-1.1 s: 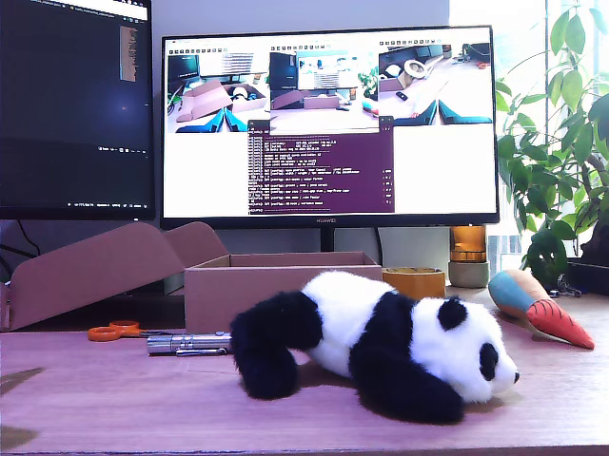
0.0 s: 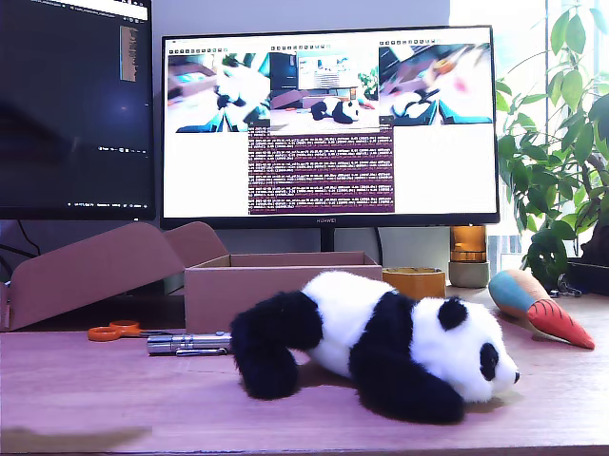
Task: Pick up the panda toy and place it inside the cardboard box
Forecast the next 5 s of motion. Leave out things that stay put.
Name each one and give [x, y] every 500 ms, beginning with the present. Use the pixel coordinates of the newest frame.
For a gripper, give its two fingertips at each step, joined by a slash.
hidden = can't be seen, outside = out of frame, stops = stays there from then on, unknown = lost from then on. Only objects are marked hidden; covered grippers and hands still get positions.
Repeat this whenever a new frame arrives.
black and white panda plush toy: [375, 346] [375, 346] [375, 346] [375, 346] [375, 346] [375, 350] [380, 348] [374, 315] [337, 228] [279, 136] [267, 139]
left gripper: outside [91, 114]/[84, 134] [91, 115]/[84, 136] [85, 138]/[77, 158] [84, 141]/[76, 161] [81, 146]/[73, 168] [79, 153]/[70, 175] [79, 153]/[70, 175] stops
right gripper: outside [489, 79]/[507, 100] [458, 147]/[478, 159] [406, 259]/[430, 256] [389, 317]/[403, 307] [393, 355]/[403, 338] [399, 351]/[406, 339] [392, 312]/[398, 302] [349, 216]/[357, 211] [291, 128]/[299, 126] [276, 132]/[283, 131]

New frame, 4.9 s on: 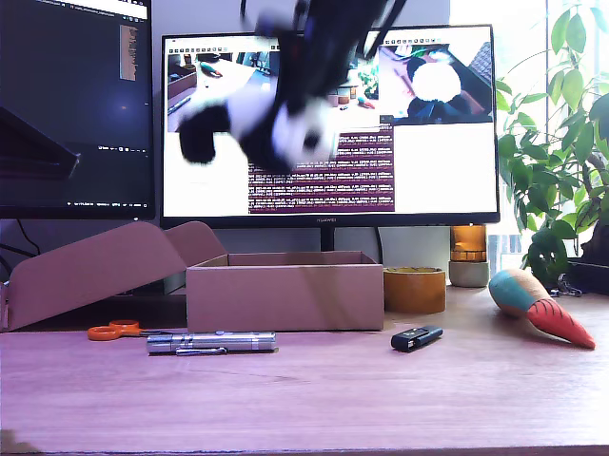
black and white panda plush toy: [261, 127] [292, 188] [310, 252] [310, 279] stops
left gripper: [78, 157]/[69, 178] [76, 162]/[67, 182] [75, 166]/[66, 186] [75, 166]/[66, 186] [76, 165]/[66, 185] [74, 142]/[67, 160] [56, 134]/[51, 147] outside outside outside outside
right gripper: [269, 122]/[276, 120] [303, 175]/[309, 174] [316, 208]/[328, 207] [315, 209]/[329, 208] [324, 210]/[332, 209] [339, 144]/[344, 144] [381, 123]/[386, 122] outside outside outside outside

